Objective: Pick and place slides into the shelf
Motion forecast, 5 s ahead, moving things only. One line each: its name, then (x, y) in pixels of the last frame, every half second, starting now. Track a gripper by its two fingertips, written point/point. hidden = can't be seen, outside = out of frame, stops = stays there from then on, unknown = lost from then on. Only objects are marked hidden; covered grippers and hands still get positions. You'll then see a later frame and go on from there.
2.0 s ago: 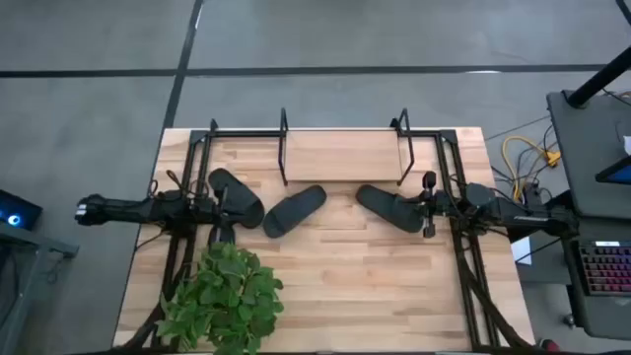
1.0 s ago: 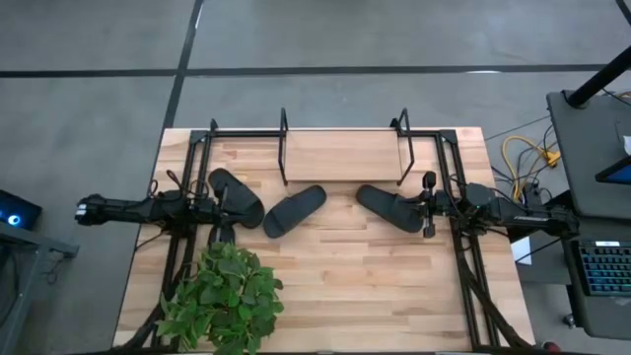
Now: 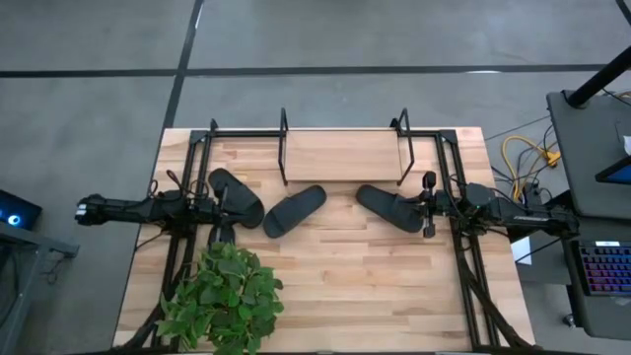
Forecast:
robot's left gripper: (252, 219)/(252, 219) (252, 219)/(252, 219) (252, 219)/(252, 219) (252, 219)/(252, 219) (252, 219)/(252, 219) (252, 218)/(252, 218) (249, 208)/(249, 208) (246, 193)/(247, 205) (250, 195)/(251, 208) stops
robot's right gripper: (398, 203)/(398, 203) (398, 203)/(398, 203) (398, 203)/(398, 203) (398, 203)/(398, 203) (398, 203)/(398, 203) (399, 202)/(399, 202) (401, 190)/(402, 188) (395, 193)/(397, 181) (387, 207)/(388, 197) (396, 208)/(399, 201) (412, 209)/(417, 206)

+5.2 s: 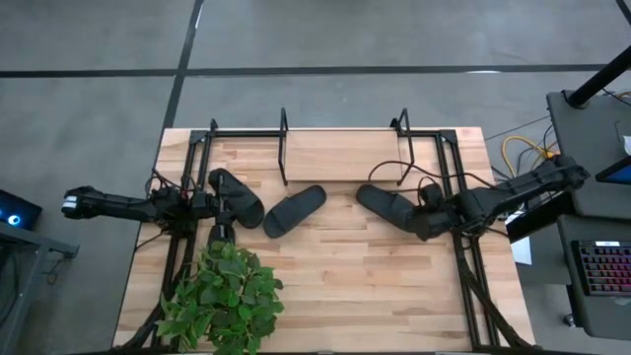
black slide sandal: (390, 208) (390, 208) (390, 208) (389, 207) (388, 206) (384, 202) (378, 194) (375, 184) (371, 178) (359, 182) (357, 179)
robot's left gripper: (254, 198)/(254, 210) (254, 198)/(254, 210) (254, 198)/(254, 210) (254, 198)/(254, 210) (254, 198)/(254, 210) (254, 198)/(254, 210) (255, 198)/(256, 210) (264, 186)/(265, 198) (288, 171)/(288, 183) (298, 168)/(295, 179) (313, 168)/(307, 185)
robot's right gripper: (411, 212)/(416, 211) (407, 214)/(417, 214) (402, 214)/(411, 216) (398, 212)/(405, 214) (398, 207)/(403, 210) (394, 211)/(394, 211) (388, 201)/(388, 201) (388, 195)/(388, 195) (382, 194)/(382, 194) (380, 196)/(380, 195) (376, 193)/(376, 193)

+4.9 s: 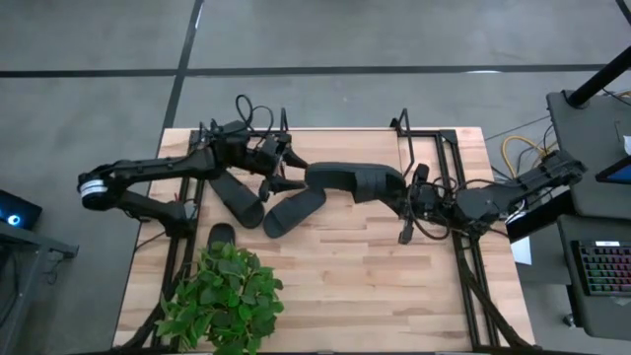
black slide sandal: (357, 180) (356, 172) (351, 172) (346, 172) (338, 172) (331, 172) (329, 171) (329, 170) (328, 172) (328, 171) (331, 164)
robot's left gripper: (311, 168)/(305, 185) (316, 162)/(310, 181) (324, 161)/(319, 177) (320, 165)/(319, 167) (308, 160)/(307, 162) (304, 162)/(303, 163) (304, 159)/(303, 160) (304, 160)/(303, 160) (303, 161)/(302, 162) (303, 161)/(302, 162) (305, 154)/(301, 160)
robot's right gripper: (376, 195)/(376, 195) (375, 186)/(375, 186) (371, 187)/(371, 187) (369, 193)/(370, 191) (374, 198)/(377, 187) (371, 207)/(372, 198) (371, 198)/(368, 195) (368, 198)/(365, 197) (361, 197)/(359, 197) (360, 190)/(359, 189) (364, 181)/(364, 180)

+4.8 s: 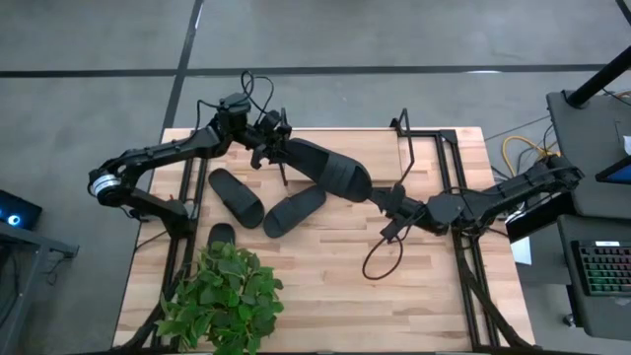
black slide sandal: (328, 169) (334, 157) (372, 127) (388, 131) (382, 134) (374, 136) (373, 148) (368, 157) (365, 162) stops
robot's left gripper: (303, 159)/(301, 162) (301, 140)/(296, 149) (289, 129)/(284, 139) (293, 130)/(289, 139) (292, 133)/(288, 143) (295, 133)/(291, 147) (313, 139)/(312, 151) (329, 125)/(326, 143) (345, 135)/(341, 153) (350, 139)/(348, 148) (350, 142)/(349, 144)
robot's right gripper: (360, 188)/(360, 188) (368, 178)/(369, 177) (387, 162)/(388, 161) (391, 164)/(392, 163) (377, 169)/(378, 168) (384, 170)/(385, 169) (394, 181)/(395, 180) (387, 192)/(388, 190) (385, 197)/(385, 195) (385, 196)/(386, 195) (383, 202)/(388, 193)

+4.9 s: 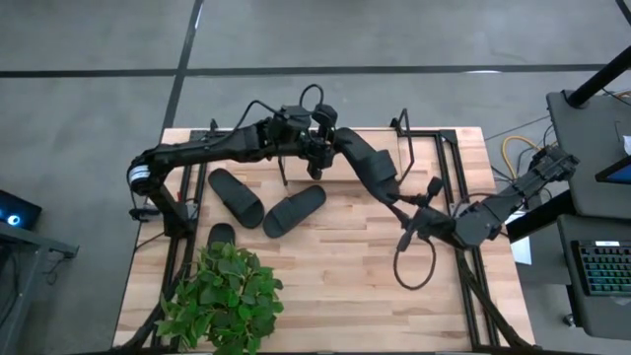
black slide sandal: (368, 166) (364, 153) (362, 171) (363, 191) (367, 204) (370, 206) (372, 202) (374, 190) (378, 177) (384, 168) (384, 168)
robot's left gripper: (350, 143)/(349, 145) (342, 136)/(341, 138) (341, 154)/(340, 156) (346, 171)/(344, 173) (350, 180)/(348, 181) (353, 182)/(351, 184) (353, 174)/(349, 183) (324, 144)/(322, 163) (288, 126)/(290, 147) (282, 135)/(284, 155) (279, 134)/(282, 154)
robot's right gripper: (383, 200)/(386, 194) (390, 213)/(395, 202) (399, 199)/(405, 189) (395, 217)/(398, 206) (387, 218)/(390, 209) (386, 216)/(388, 210) (391, 205)/(391, 205) (392, 196)/(392, 196) (390, 177)/(390, 177) (395, 171)/(395, 171) (392, 171)/(392, 171)

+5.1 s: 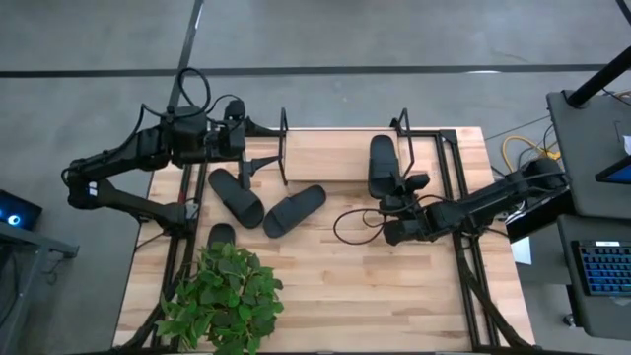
robot's right gripper: (391, 172)/(391, 172) (391, 171)/(391, 171) (394, 169)/(394, 169) (392, 164)/(392, 164) (392, 164)/(392, 164) (392, 164)/(393, 162) (391, 165)/(394, 160) (390, 166)/(393, 160) (389, 169)/(395, 160) (392, 178)/(397, 168) (382, 189)/(385, 177)

